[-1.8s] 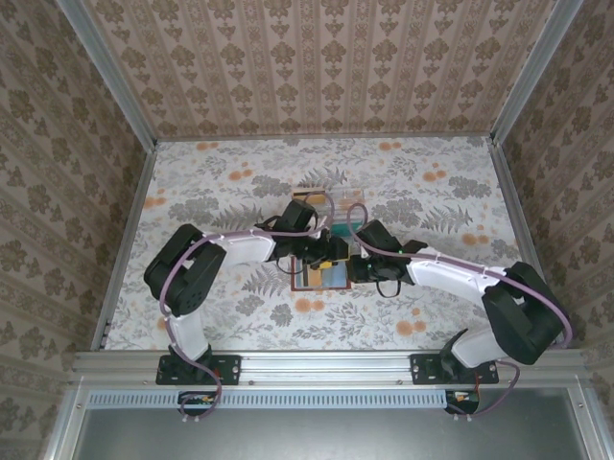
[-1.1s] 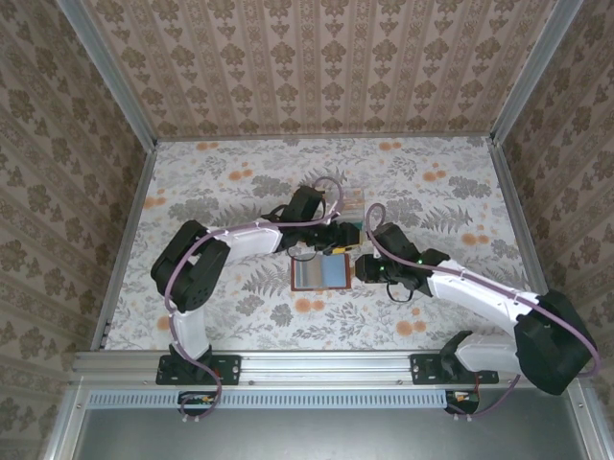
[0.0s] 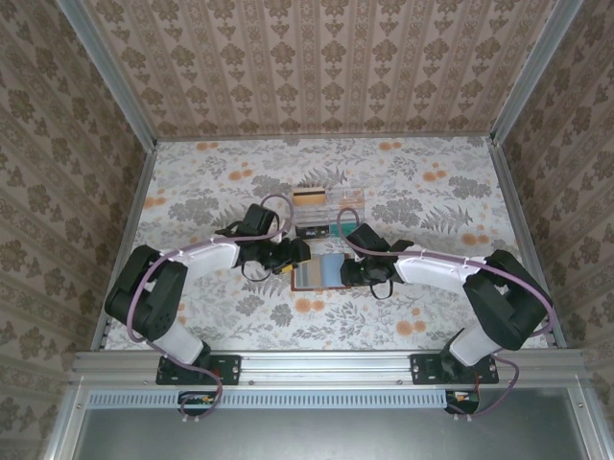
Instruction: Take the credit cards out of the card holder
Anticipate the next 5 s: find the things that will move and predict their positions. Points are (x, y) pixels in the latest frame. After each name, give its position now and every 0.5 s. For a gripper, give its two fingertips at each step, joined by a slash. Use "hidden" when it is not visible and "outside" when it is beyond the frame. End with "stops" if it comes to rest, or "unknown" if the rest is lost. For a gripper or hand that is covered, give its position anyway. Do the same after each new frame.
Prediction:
robot's left gripper: (297, 266)/(310, 259) (298, 270)/(311, 263) (304, 271)/(317, 265) (307, 270)/(324, 262) (306, 268)/(328, 258) (293, 262)/(302, 258) (301, 271)/(301, 271) stops
robot's right gripper: (345, 277)/(355, 277) (345, 279)/(355, 278) (345, 280)/(354, 280) (344, 280)/(355, 279) (346, 272)/(360, 271) (336, 256)/(345, 256) (322, 265)/(327, 266) (321, 267)/(327, 269) (325, 269)/(325, 269) (334, 268)/(335, 268) (327, 269)/(332, 270)

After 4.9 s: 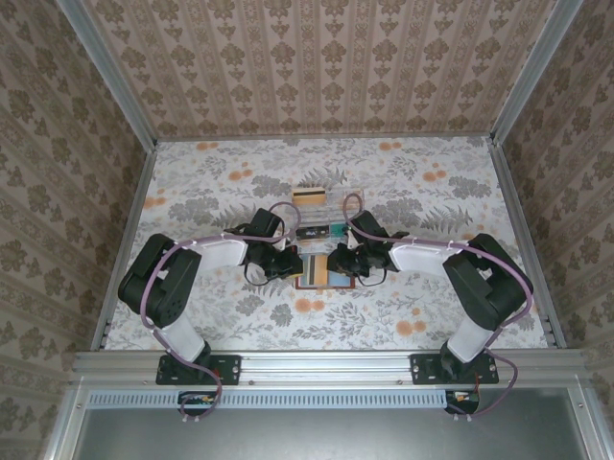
gold card with black stripe: (318, 270) (320, 269) (323, 268) (330, 269) (339, 270) (350, 264) (333, 221) hidden hidden hidden hidden
robot's left gripper: (302, 273)/(302, 273) (302, 273)/(302, 273) (301, 273)/(302, 273) (301, 273)/(301, 273) (300, 273)/(300, 273) (298, 271)/(298, 271) (267, 237)/(288, 226) (236, 237)/(257, 221) (229, 242)/(250, 225) stops
robot's right gripper: (328, 268)/(333, 270) (323, 271)/(327, 272) (330, 269)/(330, 269) (339, 268)/(339, 268) (348, 270)/(348, 271) (358, 267)/(358, 267) (343, 218)/(343, 218) (314, 208)/(314, 208) (309, 194)/(309, 194) (311, 199)/(311, 198) (315, 198)/(315, 197)

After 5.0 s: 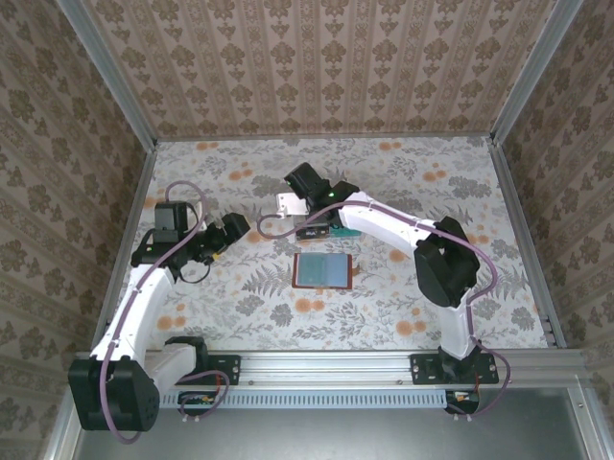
robot's left gripper: (227, 245)/(248, 227) (225, 245)/(246, 226) (225, 246)/(246, 227) (225, 246)/(246, 227) (226, 246)/(246, 227) (244, 247)/(262, 233) (277, 263)/(291, 255) (294, 270)/(307, 264) (297, 274)/(310, 269) (297, 274)/(309, 269) (300, 268)/(311, 264)
robot's right gripper: (315, 198)/(315, 197) (313, 197)/(313, 197) (313, 199)/(313, 188) (313, 193)/(313, 180) (312, 191)/(314, 177) (320, 186)/(328, 173) (341, 247)/(348, 244) (349, 279)/(355, 279) stops

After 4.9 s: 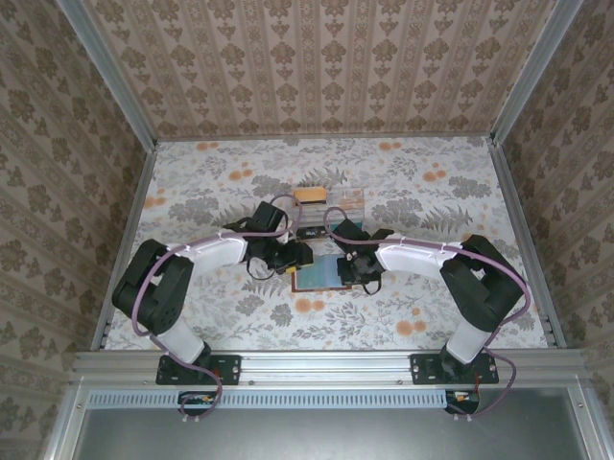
robot's left gripper: (300, 267)/(312, 263) (299, 271)/(311, 267) (299, 275)/(310, 271) (304, 276)/(316, 272) (308, 273)/(323, 268) (321, 267)/(335, 262) (332, 268)/(346, 264) (302, 264)/(316, 259) (300, 272)/(300, 272) stops
robot's right gripper: (347, 279)/(352, 279) (347, 279)/(352, 279) (347, 280)/(352, 279) (347, 280)/(352, 279) (346, 280)/(352, 280) (351, 281)/(357, 281) (359, 271)/(366, 272) (351, 264)/(358, 265) (325, 269)/(330, 270) (321, 272)/(326, 273) (321, 273)/(325, 274)

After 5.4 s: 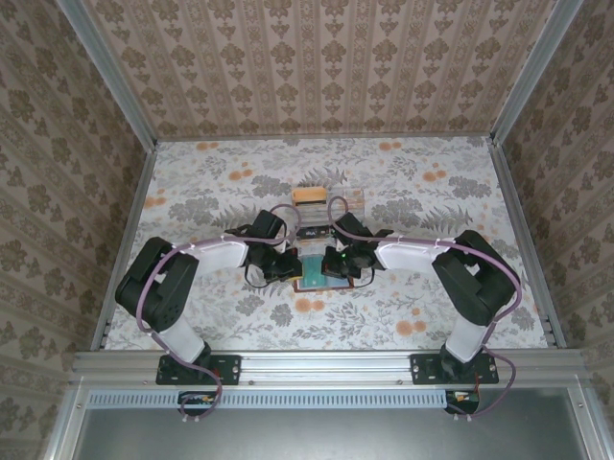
teal credit card: (313, 272) (315, 271) (320, 270) (333, 267) (345, 264) (342, 229) (342, 226) (342, 228) (342, 230) stops
robot's left gripper: (300, 276)/(300, 276) (299, 276)/(299, 276) (299, 275)/(299, 275) (299, 276)/(299, 276) (297, 276)/(297, 276) (280, 247)/(287, 243) (257, 237)/(277, 226) (251, 240)/(270, 227) stops
robot's right gripper: (324, 272)/(325, 272) (329, 270)/(332, 271) (325, 269)/(326, 270) (339, 269)/(340, 269) (350, 263)/(350, 263) (349, 230)/(350, 230) (350, 228)/(350, 227) (347, 222)/(347, 221) (346, 221)/(346, 221) (350, 224)/(350, 223) (349, 230)/(349, 230)

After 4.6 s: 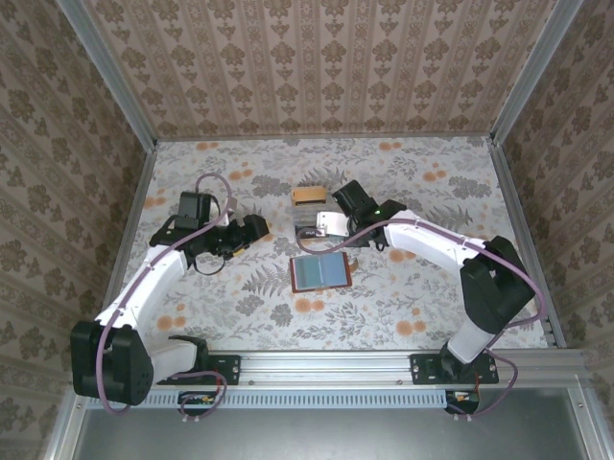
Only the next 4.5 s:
robot's right gripper: (350, 227)/(350, 226) (348, 230)/(348, 229) (347, 228)/(347, 227) (349, 228)/(349, 227) (348, 225)/(348, 224) (352, 226)/(352, 225) (350, 227)/(350, 226) (350, 226)/(352, 216) (351, 224)/(353, 213) (349, 210)/(352, 204)

